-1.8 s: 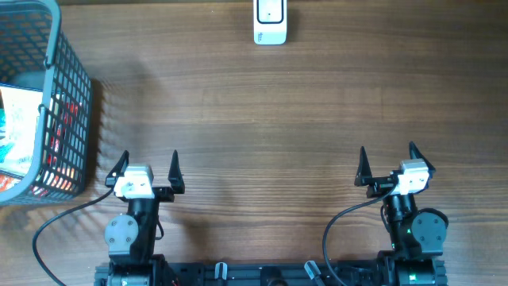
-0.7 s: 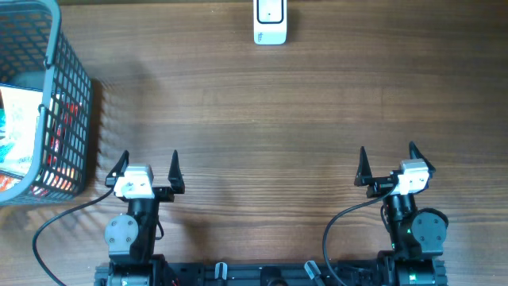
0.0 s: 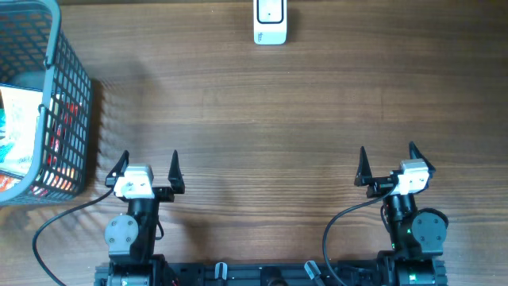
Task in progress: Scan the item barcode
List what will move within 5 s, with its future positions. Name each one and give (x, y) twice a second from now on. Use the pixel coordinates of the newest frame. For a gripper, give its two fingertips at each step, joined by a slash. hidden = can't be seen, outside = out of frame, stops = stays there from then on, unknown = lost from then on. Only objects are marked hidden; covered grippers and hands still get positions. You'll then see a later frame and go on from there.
robot's left gripper: (129, 152)/(173, 152) (173, 148)/(210, 169) (193, 157)/(224, 197) (122, 122)/(180, 152) (36, 57)/(112, 65) outside outside outside outside/(15, 86) (12, 131)/(46, 106) (22, 135)/(56, 114)

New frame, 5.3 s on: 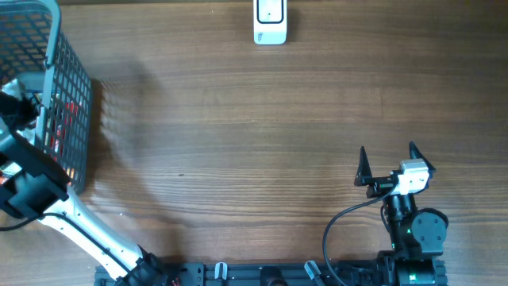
white snack pouch: (24, 132) (24, 132) (19, 128) (9, 106) (45, 78) (153, 68) (222, 91) (249, 112) (256, 114) stops
robot's left gripper: (30, 138)/(64, 119) (36, 133)/(51, 125) (36, 125)/(36, 125) (6, 76)/(7, 76) (13, 22)/(14, 22) (176, 39)/(176, 39) (241, 97)/(241, 97) (237, 101)/(270, 112) (180, 62)/(224, 68) (71, 72)/(117, 48) outside

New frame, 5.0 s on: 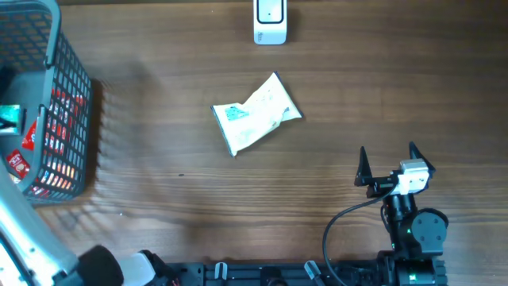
red candy bag: (52, 125) (52, 125) (52, 125) (52, 125) (52, 122) (48, 119) (24, 96) (63, 86) (153, 93) (226, 101) (232, 110)
robot's left gripper: outside outside/(8, 87) (13, 131)/(48, 105) (36, 130)/(69, 110) (43, 128)/(73, 110) (55, 116)/(57, 115) (38, 103)/(39, 103) (7, 46)/(8, 45) (157, 45)/(158, 44) (229, 104)/(232, 104) (199, 105)/(232, 98)

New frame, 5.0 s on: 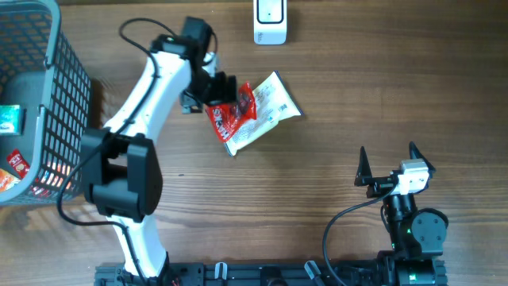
small orange tissue pack: (58, 175) hidden (58, 175) (58, 175) (58, 175) (58, 175) (58, 174) (61, 164) (60, 161) (27, 103) (97, 53)
robot's left gripper: (202, 107)/(235, 100) (112, 56)/(152, 36) outside/(9, 62) outside (15, 165)/(36, 128) (32, 172)/(52, 137) (49, 184)/(68, 150) (60, 174)/(70, 153) (63, 164)/(65, 160) (23, 104)/(24, 98) (88, 43)/(90, 38)

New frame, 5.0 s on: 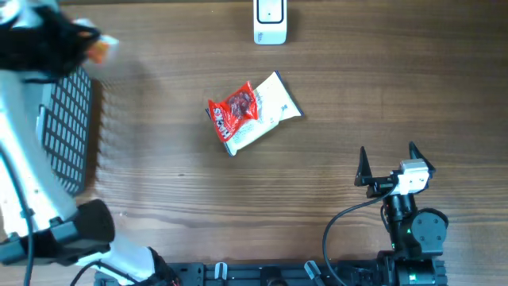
small orange tissue pack: (102, 49) (191, 102) (234, 147) (247, 175) (253, 184) stops
robot's left gripper: (98, 43)/(101, 37) (211, 98)/(218, 95) (205, 125)/(231, 117) (158, 124)/(184, 110) (46, 116)/(84, 77) outside/(9, 99) outside/(9, 121) (5, 185)/(24, 148) outside/(16, 157) outside/(16, 157) (13, 194)/(30, 158)

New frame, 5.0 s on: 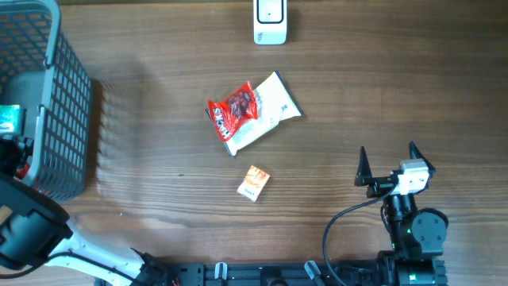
small orange tissue pack: hidden hidden hidden hidden hidden hidden (150, 67) (193, 112) (183, 127) stops
thin red sachet: (29, 173) (30, 173) (32, 170) (36, 167) (45, 169) (44, 170) hidden (44, 170) (44, 170) hidden (44, 170)
robot's left gripper: (13, 194)/(30, 158) (9, 198)/(28, 163) (13, 186)/(20, 173) (22, 176)/(22, 175) (9, 140)/(9, 140) (18, 95)/(18, 95) (160, 81)/(160, 81) (206, 125)/(209, 125) (182, 135)/(217, 124) (70, 83)/(113, 55) outside

